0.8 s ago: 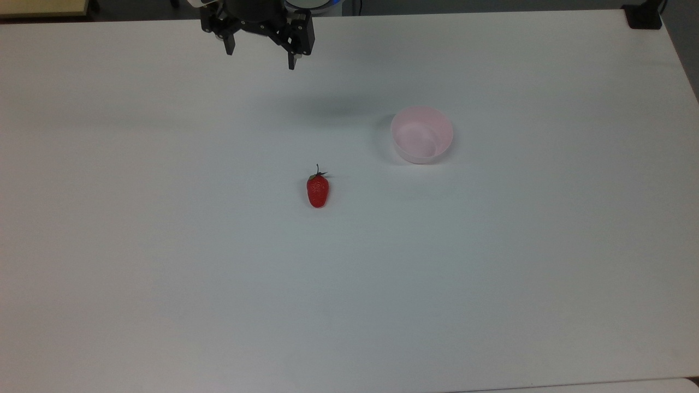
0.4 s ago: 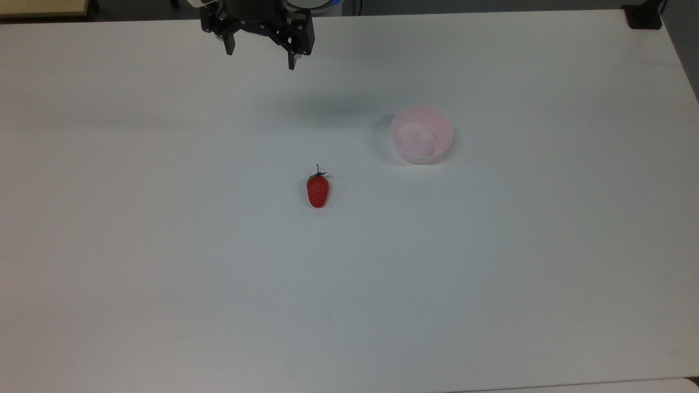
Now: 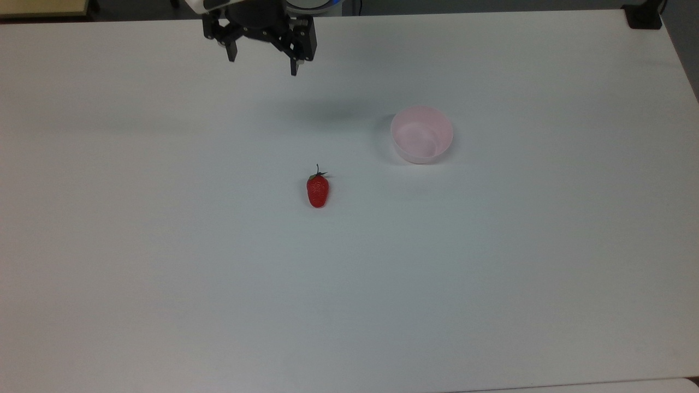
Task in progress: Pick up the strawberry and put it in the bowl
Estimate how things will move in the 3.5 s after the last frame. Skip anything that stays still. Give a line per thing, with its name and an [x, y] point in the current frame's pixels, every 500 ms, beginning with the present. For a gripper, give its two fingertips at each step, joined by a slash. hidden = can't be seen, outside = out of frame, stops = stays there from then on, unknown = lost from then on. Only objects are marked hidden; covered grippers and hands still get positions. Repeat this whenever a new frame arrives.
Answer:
red strawberry: [318, 190] [318, 190] [318, 190] [321, 192] [339, 159] [383, 150] [420, 143] [419, 142]
gripper: [237, 57]/[293, 69] [267, 127]/[320, 135] [303, 176]/[349, 183] [313, 189]/[336, 192] [326, 161]/[349, 162] [399, 115]/[422, 113] [392, 110]/[440, 108] [297, 85]/[353, 94]

